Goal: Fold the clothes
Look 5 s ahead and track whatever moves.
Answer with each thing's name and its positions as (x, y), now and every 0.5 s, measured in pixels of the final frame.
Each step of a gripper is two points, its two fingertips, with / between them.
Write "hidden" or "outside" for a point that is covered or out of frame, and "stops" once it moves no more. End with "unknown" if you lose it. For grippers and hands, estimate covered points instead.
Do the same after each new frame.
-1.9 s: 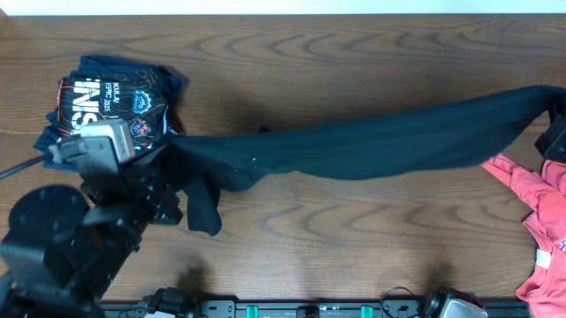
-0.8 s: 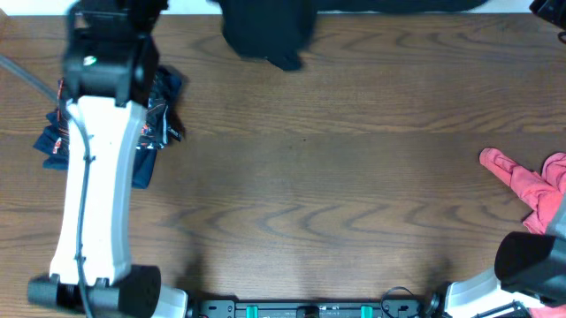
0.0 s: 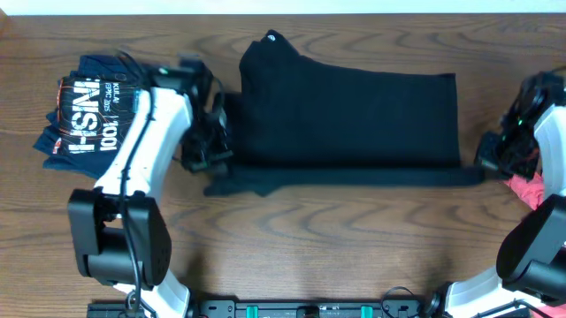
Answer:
dark teal t-shirt: (338, 126) (338, 134) (338, 143) (338, 144) (337, 142) stops
robot's left gripper: (230, 177)/(231, 177) (231, 236)/(232, 236) (236, 209)/(237, 209) (245, 191)/(245, 191) (246, 170)/(247, 170) (245, 158)/(250, 156) (242, 161)/(252, 157) stops
robot's right gripper: (488, 181)/(488, 181) (488, 212)/(488, 212) (482, 195)/(482, 195) (474, 190)/(474, 190) (465, 180)/(466, 181) (465, 159)/(467, 161) (458, 179)/(469, 185) (455, 184)/(458, 186) (456, 184)/(457, 185) (457, 178)/(460, 180) (451, 165)/(451, 165)

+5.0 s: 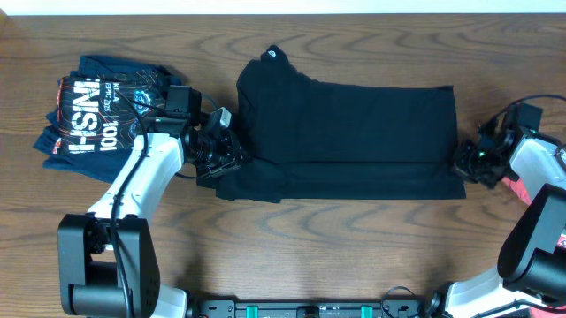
robot's left gripper: (242, 162)/(252, 158) (242, 163)/(251, 159) (239, 170)/(254, 164) (254, 182)/(280, 183) (262, 178)/(288, 186) (279, 191)/(289, 196) (278, 172)/(279, 172) (274, 176)/(290, 184) (275, 182)/(292, 190) (279, 188)/(280, 188) (272, 144)/(281, 149)
robot's right gripper: (451, 165)/(451, 165) (453, 143)/(456, 145) (454, 162)/(456, 163) (451, 182)/(452, 183) (454, 187)/(455, 188) stops

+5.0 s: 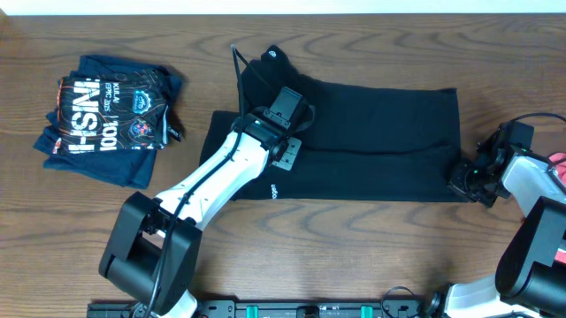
dark teal t-shirt: (333, 141) (333, 141) (337, 143) (341, 145) (343, 155) (344, 160) stops
robot's left gripper: (272, 144)/(281, 149) (242, 156)/(260, 162) (202, 164)/(222, 162) (212, 183)/(231, 180) (199, 201)/(216, 197) (192, 203)/(214, 198) (238, 194)/(261, 191) (257, 196)/(258, 196) (245, 147)/(256, 145) (230, 169)/(253, 163) (211, 199)/(236, 194)
robot's right gripper: (454, 188)/(456, 189) (454, 188)/(456, 189) (457, 191)/(460, 193) (460, 194)/(462, 195) (466, 206)/(469, 207) (469, 214)/(472, 215) stops

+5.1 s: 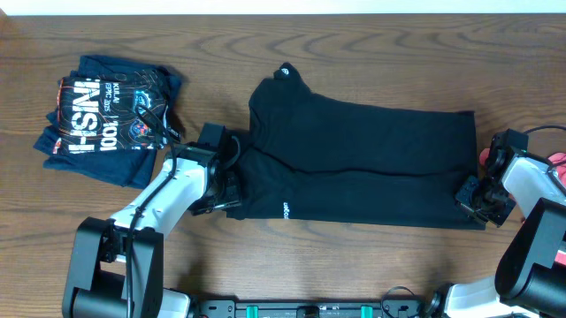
robot's left gripper: (208, 204)/(234, 200) (207, 223)/(232, 219) (210, 178)/(234, 174) (208, 191)/(231, 188) (204, 211)/(227, 208) (202, 228)/(224, 223) (211, 209)/(238, 204) (231, 220)/(245, 217) (239, 211)/(240, 211) (227, 194)/(237, 193) (217, 185)/(237, 183)

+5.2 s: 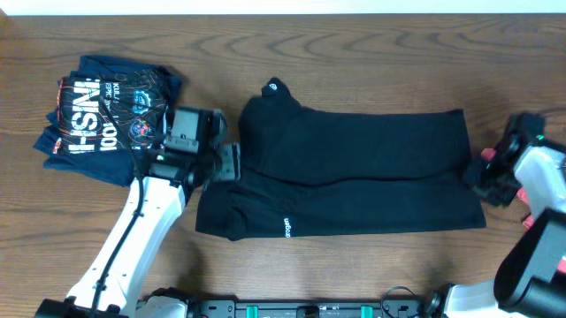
robot's left gripper: (213, 156)/(241, 155) (225, 102)/(255, 103) (232, 75)/(261, 76) (251, 86)/(276, 87) (272, 90)/(277, 91) (269, 90)/(274, 91) (268, 96)/(273, 96) (268, 98)/(273, 98) (269, 99)/(272, 99) (269, 99)/(272, 99) (263, 110)/(264, 110)
robot's right gripper: (466, 180)/(482, 191) (462, 141)/(482, 152) (461, 143)/(481, 154) (461, 144)/(481, 154) (465, 135)/(484, 144) (466, 113)/(484, 121) (452, 108)/(469, 117) (454, 112)/(455, 112) (459, 118)/(459, 118) (477, 114)/(477, 114) (469, 143)/(469, 143)

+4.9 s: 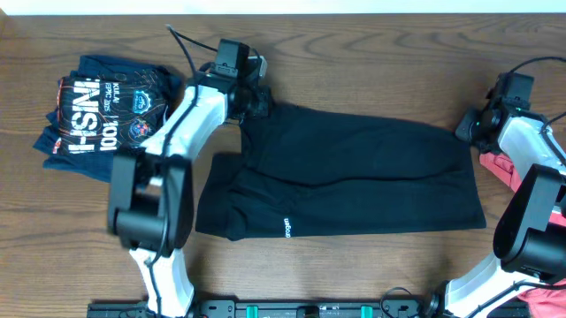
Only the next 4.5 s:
dark teal t-shirt: (338, 173) (335, 186) (334, 197) (335, 201) stops
robot's left gripper: (266, 107)/(267, 107) (253, 139)/(254, 139) (254, 180)/(255, 180) (256, 207)/(257, 207) (252, 209)/(253, 209) (249, 206)/(250, 206) (255, 202)/(256, 202) (252, 178)/(262, 180) (244, 185)/(261, 187) (220, 203)/(244, 201)
robot's right gripper: (470, 137)/(470, 137) (481, 155)/(481, 155) (491, 175)/(491, 175) (494, 176)/(494, 176) (495, 188)/(495, 188) (498, 192)/(501, 194) (478, 187)/(480, 188) (461, 204)/(463, 205) (404, 172)/(409, 174) (365, 178)/(372, 177)

